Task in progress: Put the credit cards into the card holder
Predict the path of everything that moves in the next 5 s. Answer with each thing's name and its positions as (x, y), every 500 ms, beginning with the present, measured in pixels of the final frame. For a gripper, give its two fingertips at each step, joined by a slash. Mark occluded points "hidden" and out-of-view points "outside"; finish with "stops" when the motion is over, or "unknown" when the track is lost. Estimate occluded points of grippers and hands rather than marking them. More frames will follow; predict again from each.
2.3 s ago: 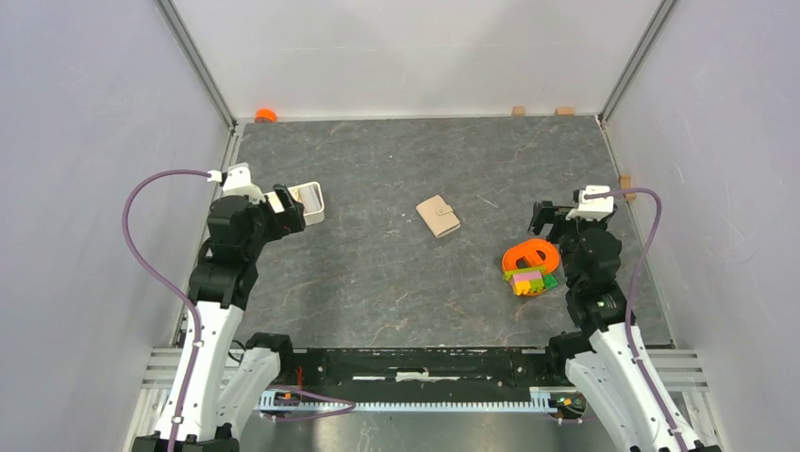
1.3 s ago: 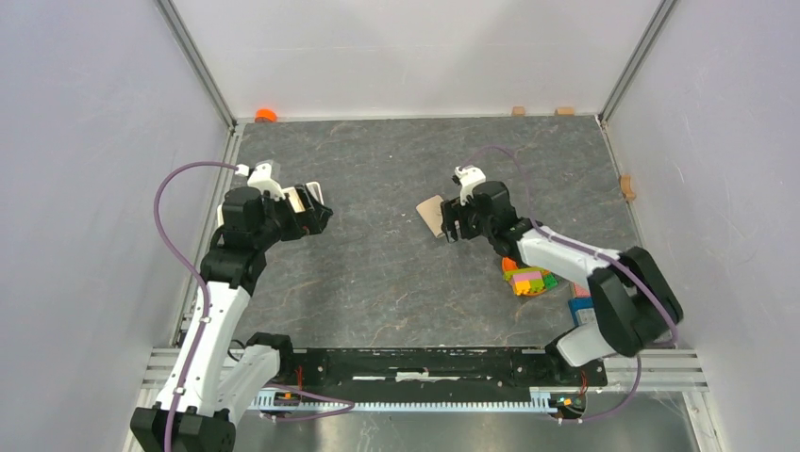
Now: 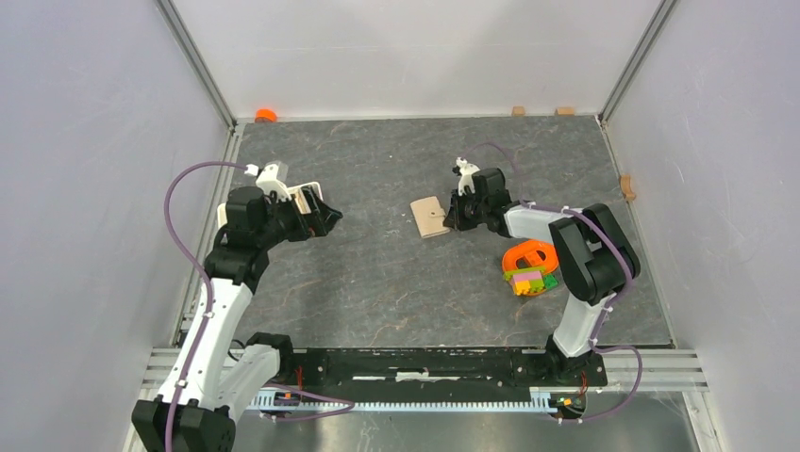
tan card holder: (430, 217) (426, 261) (421, 281) (417, 293) (417, 293) (418, 286) (411, 292) (406, 298) (405, 298) (403, 296) (402, 288)
robot's left gripper: (312, 218)/(339, 214) (362, 247)/(385, 245) (382, 279)/(400, 273) (391, 284)/(406, 279) (408, 286)/(412, 284) (411, 276)/(411, 276) (416, 281)/(416, 281) (410, 287)/(410, 287) (412, 285)/(412, 285) (408, 282)/(408, 282) (404, 278)/(404, 278)
robot's right gripper: (445, 223)/(445, 223) (442, 267)/(442, 267) (434, 301)/(434, 301) (432, 304)/(432, 304) (429, 307)/(429, 307) (434, 282)/(447, 275) (424, 292)/(429, 276) (423, 309)/(424, 292) (418, 314)/(417, 298) (412, 312)/(411, 300) (408, 311)/(408, 309)

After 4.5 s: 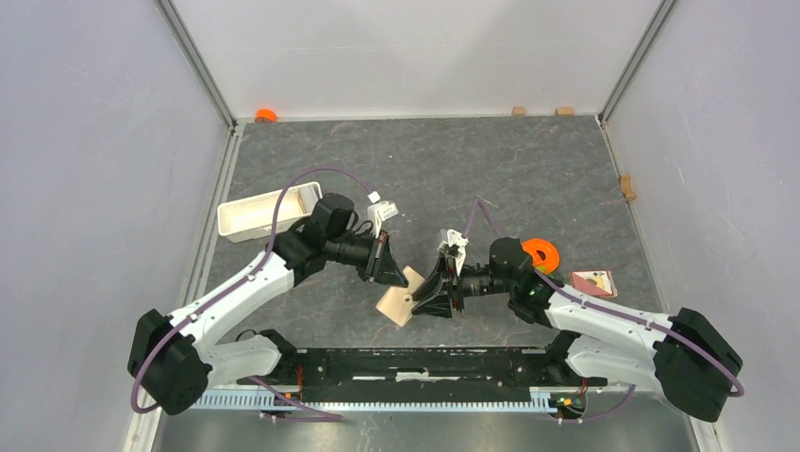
robot's left gripper: (407, 282)/(407, 282) (404, 274)/(404, 274) (392, 272)/(392, 272) (383, 288)/(383, 288) (382, 289)/(382, 289) (382, 289)/(382, 289) (358, 290)/(379, 286) (371, 296)/(396, 295) (375, 296)/(402, 298) stops
robot's right gripper: (411, 311)/(411, 301) (408, 317)/(408, 315) (408, 309)/(415, 293) (405, 302)/(422, 290) (401, 300)/(414, 292) (406, 296)/(413, 291) (409, 286)/(409, 286) stops

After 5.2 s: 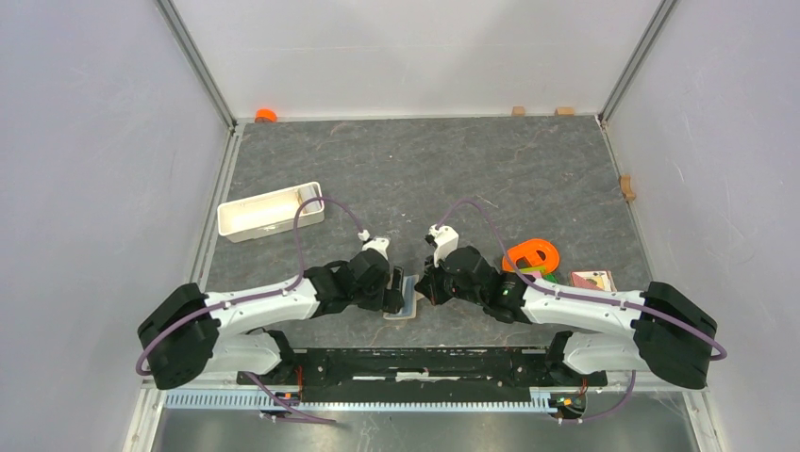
robot's left gripper: (375, 297)/(401, 302) (356, 289)/(383, 294) (341, 292)/(369, 296) (370, 278)/(398, 287) (411, 288)/(428, 299) (396, 288)/(415, 297) (390, 291)/(414, 303) (370, 284)/(393, 292) (361, 288)/(380, 293) (365, 294)/(380, 298) (363, 298)/(378, 301)
robot's right gripper: (416, 285)/(416, 285) (423, 284)/(423, 284) (431, 288)/(431, 288) (434, 291)/(434, 291) (435, 290)/(435, 290) (437, 290)/(437, 290) (437, 290)/(437, 290) (439, 290)/(439, 290) (439, 290)/(439, 290) (428, 287)/(435, 283) (408, 296)/(412, 293)

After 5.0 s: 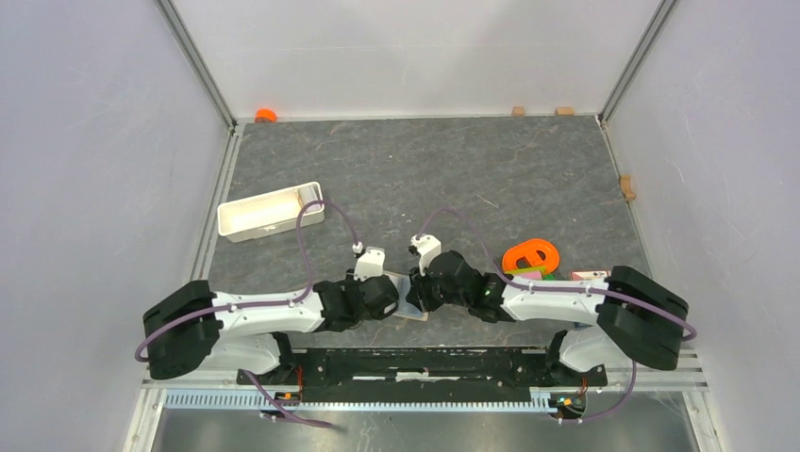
robot's left gripper: (363, 298)/(379, 301) (348, 261)/(374, 258) (303, 211)/(326, 202) (299, 197)/(318, 190) (298, 201)/(316, 193) stops

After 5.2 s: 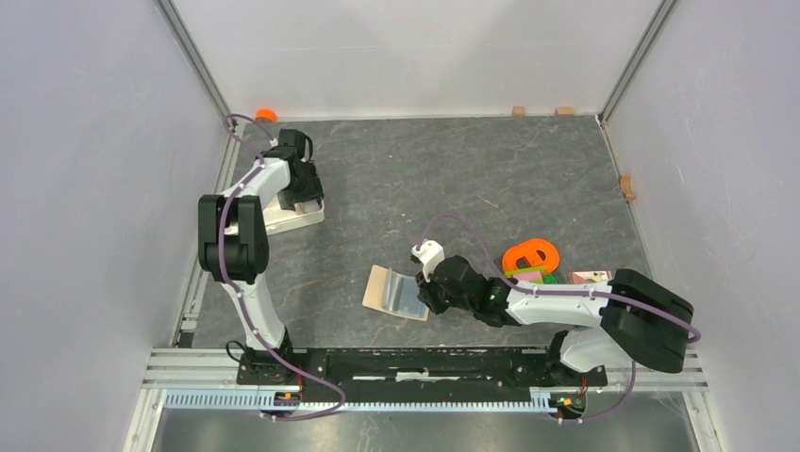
robot's left gripper: (296, 208)/(316, 202) (290, 210)/(318, 202) (295, 200)/(317, 193) (296, 205)/(317, 198) (299, 205)/(316, 199) (299, 202)/(314, 197) (300, 196)/(309, 193) (306, 193)/(306, 193) (302, 188)/(302, 188) (282, 186)/(282, 186) (283, 199)/(283, 199)

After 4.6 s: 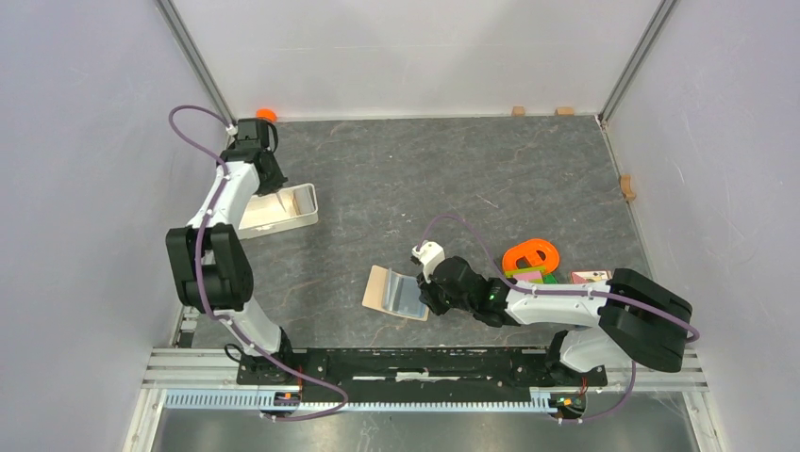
robot's left gripper: (276, 190)/(276, 190) (284, 201)/(285, 200) (286, 202)/(286, 202) (285, 195)/(285, 195) (284, 187)/(284, 187) (279, 189)/(285, 186) (284, 187)/(291, 185) (289, 195)/(294, 193) (292, 196)/(298, 193) (294, 198)/(308, 192) (299, 204)/(316, 197)

